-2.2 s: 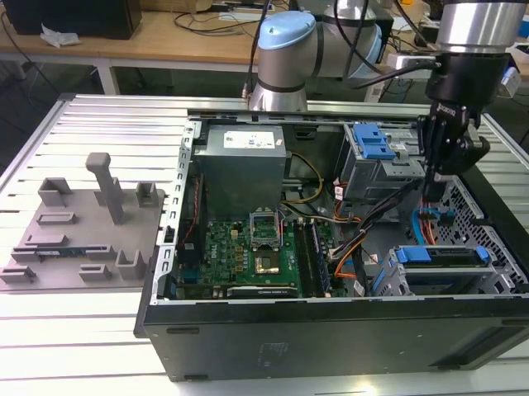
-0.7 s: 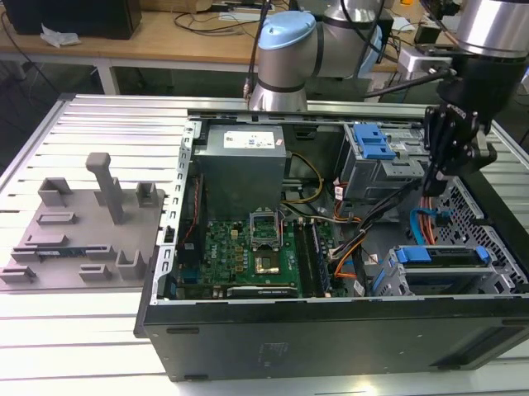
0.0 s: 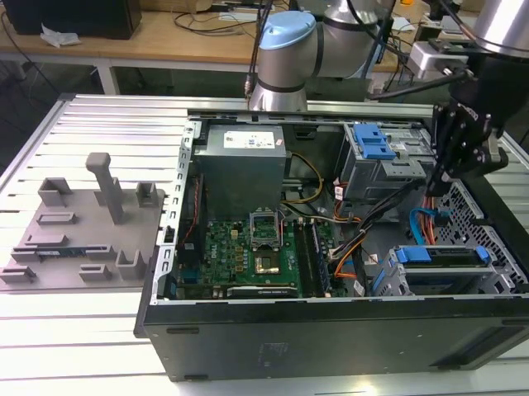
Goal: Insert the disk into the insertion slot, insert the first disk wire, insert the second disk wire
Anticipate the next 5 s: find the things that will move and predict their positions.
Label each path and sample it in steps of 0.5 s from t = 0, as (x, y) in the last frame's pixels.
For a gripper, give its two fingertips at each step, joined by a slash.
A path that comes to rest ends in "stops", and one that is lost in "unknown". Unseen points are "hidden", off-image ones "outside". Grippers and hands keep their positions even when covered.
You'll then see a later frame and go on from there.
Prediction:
red and orange disk power wire: (429, 215) (431, 218) (432, 220) (433, 219) (434, 219) (434, 220) (435, 221) (437, 222) (438, 224) stops
gripper: (437, 187)/(439, 191) (443, 199)/(445, 202) (445, 199)/(447, 203) (445, 197)/(446, 201) (448, 196)/(449, 200) (448, 197)/(450, 200) (450, 200)/(451, 204) (454, 207)/(455, 210) (453, 206)/(455, 210) (454, 207)/(456, 211) (457, 211)/(458, 215)

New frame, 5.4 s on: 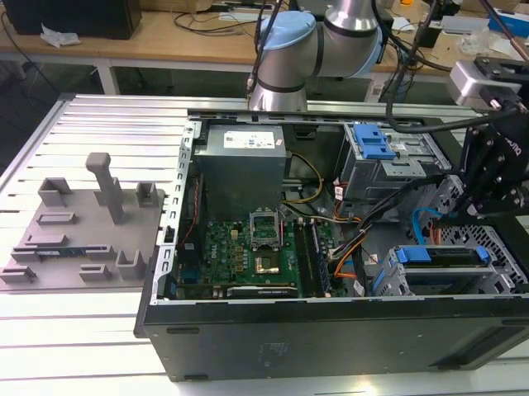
gripper: (461, 217)/(463, 221) (466, 223)/(468, 228) (469, 228)/(471, 233) (470, 230)/(472, 234) (473, 236)/(475, 241) (473, 237)/(476, 241) (472, 236)/(475, 240) (470, 232)/(472, 237) stops

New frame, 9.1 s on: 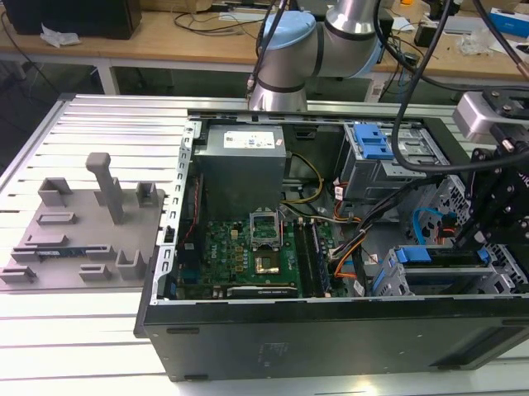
gripper: (468, 240)/(470, 245) (467, 241)/(469, 246) (466, 242)/(468, 246) (466, 243)/(468, 247) (465, 244)/(467, 248) (464, 245)/(466, 250) (463, 243)/(467, 252) (466, 238)/(471, 248) (475, 227)/(480, 237) stops

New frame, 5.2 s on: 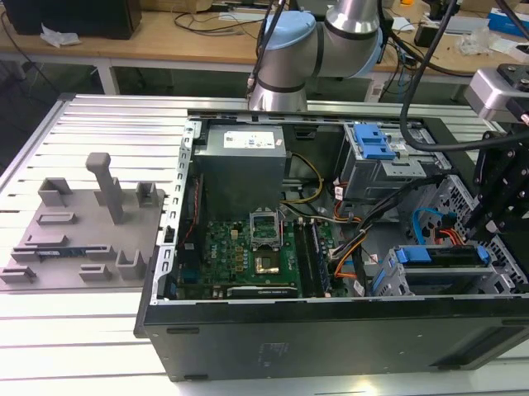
gripper: (475, 227)/(480, 237) (473, 223)/(478, 233) (471, 212)/(477, 220) (473, 209)/(479, 216) (462, 202)/(468, 208) (457, 200)/(466, 210) (452, 202)/(460, 212) (453, 207)/(462, 217) (451, 211)/(459, 222) stops

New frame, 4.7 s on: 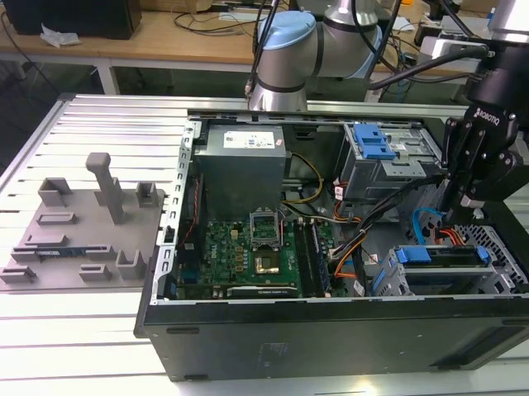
gripper: (450, 212)/(458, 222) (452, 216)/(455, 219) (452, 217)/(454, 220) (451, 217)/(453, 221) (450, 218)/(453, 221) (448, 218)/(454, 224) (449, 220)/(451, 223) (449, 222)/(451, 225) (452, 224)/(454, 227) stops

